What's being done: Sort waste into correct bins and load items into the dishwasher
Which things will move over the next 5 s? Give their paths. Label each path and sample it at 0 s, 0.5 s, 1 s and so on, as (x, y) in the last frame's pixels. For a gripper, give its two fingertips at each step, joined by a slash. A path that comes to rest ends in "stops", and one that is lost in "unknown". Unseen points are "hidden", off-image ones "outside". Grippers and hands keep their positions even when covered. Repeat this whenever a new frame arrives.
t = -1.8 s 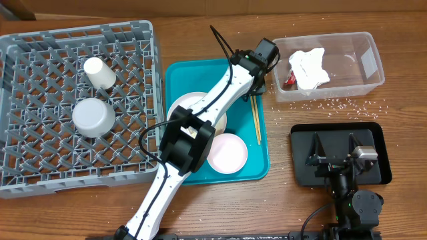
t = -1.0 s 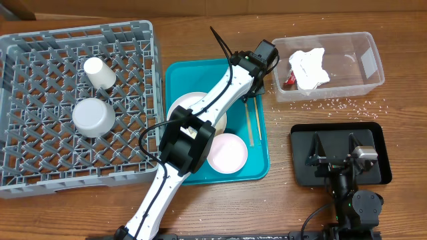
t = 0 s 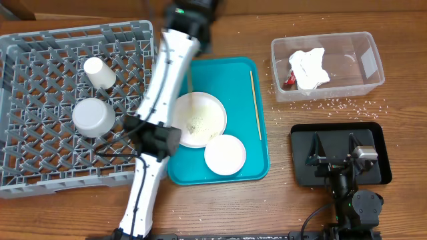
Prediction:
wooden chopstick: (189, 76) (140, 68) hidden hidden hidden hidden hidden hidden hidden hidden hidden
robot's left gripper: (185, 49)/(185, 49) (133, 40)/(133, 40) (126, 48)/(139, 46) (163, 46)/(173, 45) (240, 66)/(253, 66) (247, 81)/(257, 80) (246, 83)/(256, 82) (248, 82)/(257, 81) (247, 85)/(255, 84) (245, 85)/(254, 84) (247, 88)/(247, 88)

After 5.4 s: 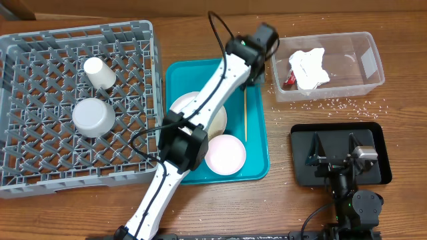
wooden chopstick: (245, 105) (198, 88) (152, 70) (139, 69) hidden hidden hidden hidden hidden hidden hidden
robot's left gripper: (244, 77)/(244, 77) (193, 49)/(193, 49) (140, 38)/(141, 38) (127, 39)/(131, 38) (125, 43)/(140, 40) (138, 36)/(156, 31) (165, 37)/(190, 34) (161, 65)/(196, 64) (95, 69)/(128, 54) (77, 75)/(107, 54) (67, 75)/(94, 50)
robot's right gripper: (316, 133)/(350, 135) (316, 133)/(350, 135) (316, 133)/(350, 135) (316, 133)/(350, 135) (316, 133)/(350, 135) (316, 133)/(350, 135) (316, 133)/(350, 135) (316, 133)/(350, 135) (316, 133)/(350, 135) (329, 135)/(366, 125) (338, 130)/(383, 109)

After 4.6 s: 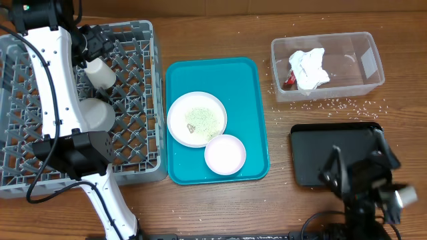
robot's left gripper: (76, 74)/(106, 53) (66, 76)/(92, 51) (66, 78)/(92, 52) (66, 78)/(92, 52) (71, 79)/(98, 54) (120, 67)/(151, 51) (183, 88)/(209, 85) (237, 123)/(265, 132) (231, 146)/(257, 157) (232, 156)/(244, 162) (242, 163)/(246, 165)
robot's right gripper: (338, 145)/(378, 130) (328, 116)/(374, 92) (246, 96)/(269, 78) (208, 130)/(226, 111) (196, 148)/(218, 130) (227, 74)/(261, 70) (339, 28)/(373, 44) (369, 28)/(402, 49) stops

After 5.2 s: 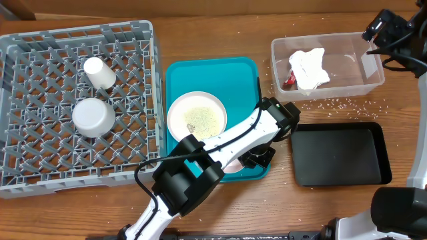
pink bowl: (228, 153) (235, 142) (223, 82) (149, 58) (128, 99) (114, 122) (110, 121) (112, 123) (113, 121) (122, 111) (124, 111)
robot's left gripper: (244, 164)/(245, 164) (252, 152)/(252, 152) (242, 83)/(242, 83) (160, 50)/(161, 50) (126, 101)/(126, 101) (125, 115)/(125, 115) (109, 120)/(109, 119) (114, 121)/(115, 121) (113, 122)/(113, 121) (110, 125)/(113, 121) (104, 109)/(113, 104)

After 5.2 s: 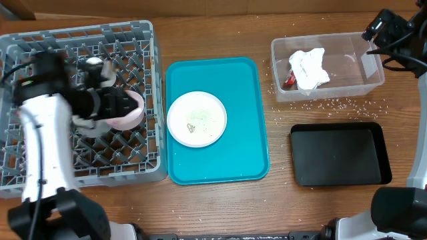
pink bowl: (124, 111) (124, 111) (124, 107) (117, 96) (91, 77) (68, 62) (58, 60) (58, 62) (62, 61) (65, 59) (60, 66)
robot's left gripper: (122, 108)/(138, 104) (131, 108)/(150, 107) (141, 112)/(144, 112) (139, 86)/(139, 86) (79, 62)/(79, 62) (69, 60)/(69, 60) (57, 59)/(57, 59) (61, 63)/(61, 63) (61, 60)/(61, 60) (66, 55)/(66, 55) (57, 64)/(56, 62)

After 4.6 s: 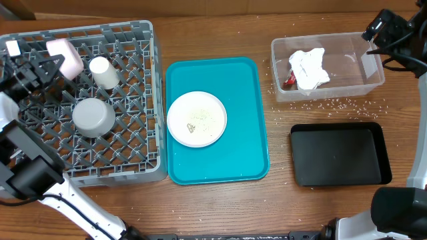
pink bowl: (65, 59) (60, 67) (61, 76) (61, 82) (61, 82) (61, 83) (61, 88) (60, 89) hidden hidden (59, 89)
robot's left gripper: (63, 57)/(63, 57) (57, 65)/(55, 63) (46, 88)/(39, 75) (13, 94)/(14, 90) (68, 58)/(68, 58) (61, 75)/(61, 75) (57, 83)/(57, 83) (39, 95)/(39, 95) (53, 47)/(81, 27) (164, 59)/(164, 59) (213, 95)/(213, 95)

